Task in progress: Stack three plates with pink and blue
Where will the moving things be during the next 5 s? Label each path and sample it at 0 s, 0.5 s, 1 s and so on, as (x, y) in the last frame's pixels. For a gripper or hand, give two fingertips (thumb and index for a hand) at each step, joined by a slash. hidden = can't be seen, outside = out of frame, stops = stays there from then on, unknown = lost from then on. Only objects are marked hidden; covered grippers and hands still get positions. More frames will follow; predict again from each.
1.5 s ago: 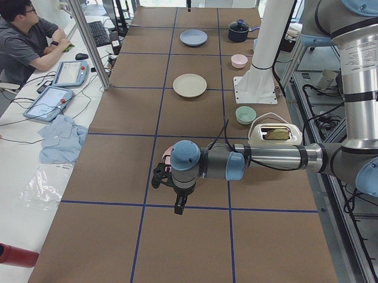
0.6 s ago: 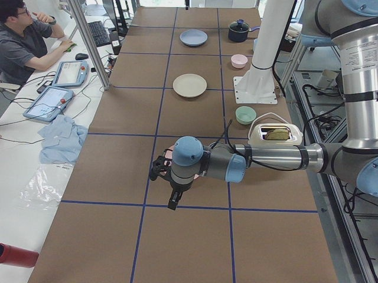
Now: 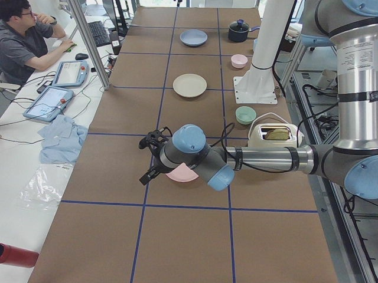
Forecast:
pink plate: (182, 161) (182, 161) (182, 161) (182, 161) (183, 161) (184, 158) (184, 150) (183, 123) (183, 96) (182, 74) (184, 77)
hand on the left: (37, 19)/(32, 14) (41, 18)/(37, 13) (45, 17)/(41, 12) (46, 14)/(42, 9) (45, 10)/(40, 4) (46, 12)/(42, 6) (47, 13)/(43, 8) (48, 15)/(44, 10) (49, 17)/(45, 12) (50, 19)/(45, 13) (46, 16)/(41, 12)
hand on the right: (71, 44)/(75, 44) (71, 44)/(75, 44) (71, 44)/(75, 44) (64, 39)/(66, 38) (52, 31)/(49, 28) (44, 31)/(39, 26) (36, 30)/(31, 24) (32, 29)/(29, 22) (28, 27)/(26, 20) (24, 25)/(23, 19) (17, 25)/(18, 19)
robot's left gripper: (143, 181)/(159, 167) (145, 184)/(159, 169) (158, 193)/(168, 176) (168, 186)/(173, 170) (175, 181)/(179, 169) (178, 178)/(180, 174) (178, 172)/(178, 170) (166, 154)/(167, 153) (160, 112)/(160, 111) (176, 87)/(176, 86) (180, 88)/(180, 88)

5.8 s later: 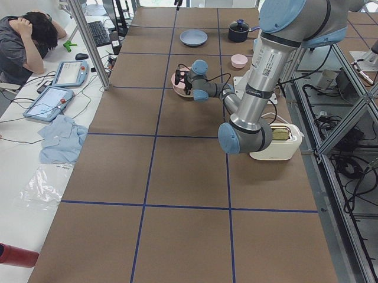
blue plate: (193, 38) (193, 38) (193, 38) (193, 38) (193, 38) (193, 38) (193, 38) (193, 39) (193, 40) (181, 43) (174, 49)
hand on the right: (15, 25)/(17, 19) (14, 25)/(16, 19) (15, 25)/(17, 19) (15, 25)/(18, 19) (14, 26)/(15, 20) (12, 26)/(11, 20) (10, 27)/(8, 21) (19, 27)/(17, 22) (29, 28)/(27, 22) (53, 38)/(55, 36) (72, 48)/(78, 48)
robot's left gripper: (185, 90)/(185, 89) (186, 91)/(186, 90) (186, 95)/(186, 87) (183, 102)/(186, 90) (168, 113)/(176, 102) (154, 120)/(166, 111) stops
robot's right gripper: (175, 10)/(173, 6) (175, 10)/(173, 6) (175, 10)/(173, 6) (175, 14)/(174, 9) (182, 25)/(181, 21) (191, 29)/(190, 24) (193, 30)/(192, 27) (194, 32)/(193, 30) (190, 33)/(190, 32) (177, 35)/(177, 35) (167, 42)/(167, 41)

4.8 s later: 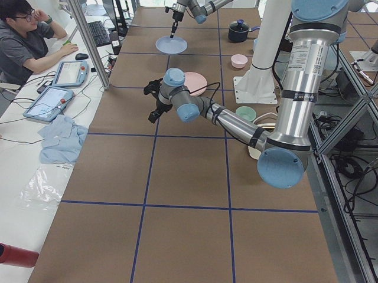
blue plate: (171, 45) (178, 57) (185, 69) (191, 81) stops
hand on the left: (37, 18)/(33, 14) (39, 16)/(35, 12) (41, 15)/(36, 10) (42, 13)/(38, 8) (44, 12)/(39, 7) (45, 12)/(40, 6) (46, 11)/(42, 5) stops
robot's left gripper: (153, 122)/(165, 112) (153, 122)/(165, 112) (153, 123)/(165, 112) (153, 122)/(165, 112) (153, 122)/(165, 112) (154, 127)/(165, 116) (152, 148)/(162, 136) (140, 175)/(151, 160) (151, 209)/(161, 189) (159, 211)/(166, 190) (159, 205)/(165, 183)
robot's right gripper: (169, 38)/(169, 38) (170, 51)/(170, 51) (183, 62)/(183, 62) (189, 68)/(189, 68) (186, 69)/(187, 66) (174, 56)/(175, 50) (169, 36)/(168, 29) (172, 19)/(170, 14) (179, 13)/(178, 8) (182, 11)/(182, 6) (184, 11)/(183, 6)

